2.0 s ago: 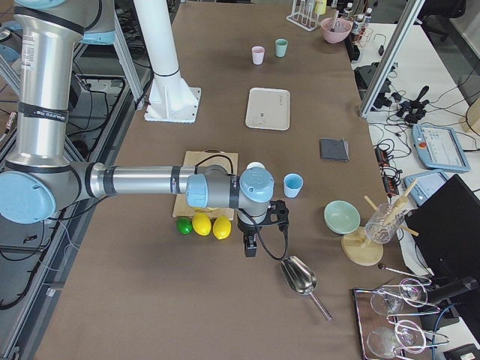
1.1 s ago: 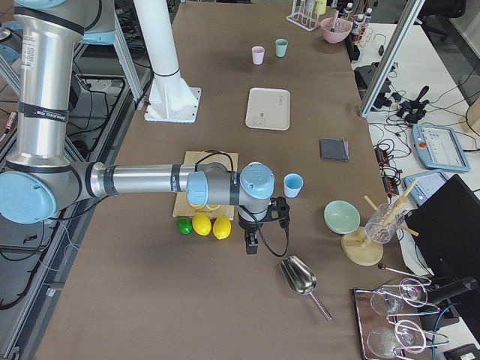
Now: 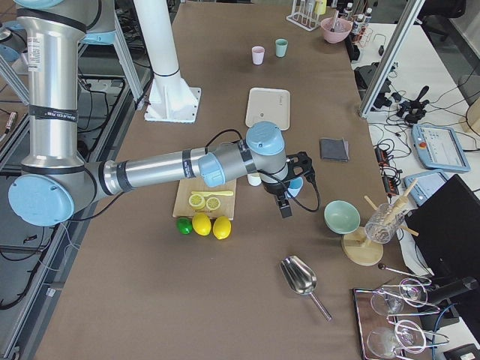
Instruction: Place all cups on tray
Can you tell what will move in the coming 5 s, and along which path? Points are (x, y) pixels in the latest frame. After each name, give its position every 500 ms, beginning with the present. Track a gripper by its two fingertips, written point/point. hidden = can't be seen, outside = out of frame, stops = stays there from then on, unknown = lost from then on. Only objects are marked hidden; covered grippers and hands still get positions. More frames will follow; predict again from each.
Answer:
green cup: (281, 48) (281, 48) (281, 48) (281, 48) (282, 48) (282, 48) (287, 51) (284, 68) (282, 84) (282, 87) (282, 89)
robot's left gripper: outside outside (285, 15)/(283, 19) (285, 32)/(283, 37) (284, 39)/(282, 43) (283, 42)/(283, 43) (288, 45)/(288, 45) (284, 65)/(284, 66) (282, 79)/(282, 79) (283, 83)/(283, 83) (286, 76)/(286, 80)
robot's right gripper: (277, 191)/(285, 215) (278, 179)/(286, 202) (282, 169)/(287, 190) (282, 166)/(285, 185) (281, 166)/(285, 185) (281, 166)/(285, 186) (281, 171)/(284, 191) (282, 177)/(285, 197) (282, 177)/(285, 196) (283, 175)/(285, 195) (282, 169)/(283, 189)

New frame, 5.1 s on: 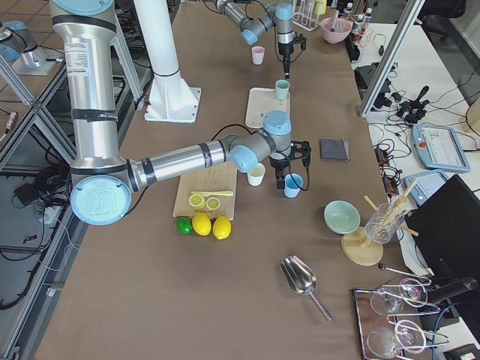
white cup: (256, 173) (256, 172) (256, 171) (256, 170) (256, 150) (255, 127) (254, 117) stops
robot's left gripper: (288, 72)/(287, 77) (299, 48)/(298, 55) (300, 46)/(299, 52) (302, 43)/(300, 50) (305, 30)/(303, 36) (306, 25)/(303, 32) (305, 25)/(302, 32) (305, 25)/(302, 32) (304, 26)/(301, 33) (292, 31)/(290, 37) (270, 39)/(268, 45)
robot's right gripper: (281, 166)/(281, 186) (265, 168)/(264, 184) (255, 176)/(255, 189) (257, 175)/(257, 176) (265, 150)/(265, 151) (259, 126)/(258, 126) (252, 119)/(252, 119) (256, 111)/(255, 117) (261, 110)/(259, 117) (277, 110)/(275, 124) (295, 136)/(298, 153)

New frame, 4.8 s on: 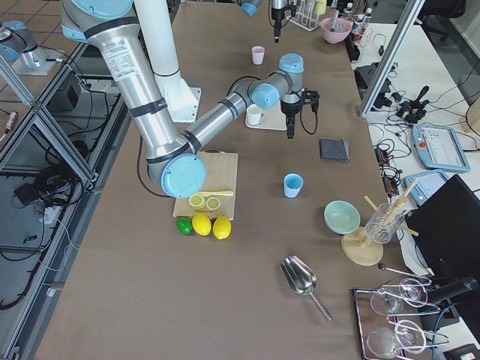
pink cup: (258, 55) (258, 55) (259, 56) (261, 60) (260, 71) (260, 82) (259, 88) stops
blue cup: (293, 185) (293, 185) (293, 185) (293, 185) (293, 185) (293, 185) (292, 185) (291, 184) (289, 183) (294, 160) (289, 132)
robot's left gripper: (279, 36)/(277, 42) (262, 42)/(259, 47) (259, 48)/(257, 51) (263, 56)/(263, 56) (259, 73)/(259, 73) (261, 82)/(261, 82) (266, 72)/(265, 77) (282, 47)/(280, 53) (284, 44)/(282, 50) (286, 41)/(283, 48) (293, 22)/(289, 28)
robot's right gripper: (290, 122)/(290, 137) (297, 155)/(301, 174) (294, 167)/(299, 187) (291, 185)/(297, 205) (292, 197)/(298, 217) (293, 196)/(299, 216) (296, 187)/(299, 207) (290, 182)/(292, 199) (288, 188)/(289, 193) (296, 165)/(296, 166) (288, 131)/(288, 132)

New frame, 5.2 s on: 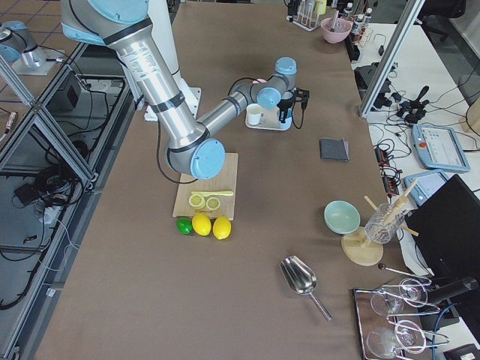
robot's left gripper: (295, 15)/(291, 21) (295, 11)/(290, 17) (293, 7)/(289, 13) outside outside outside outside stops
robot's right gripper: (283, 121)/(283, 122) (281, 113)/(280, 118) (289, 110)/(287, 123) (302, 144)/(305, 161) (299, 188)/(307, 208) (274, 231)/(280, 256) (265, 248)/(266, 276) (261, 251)/(261, 280) stops

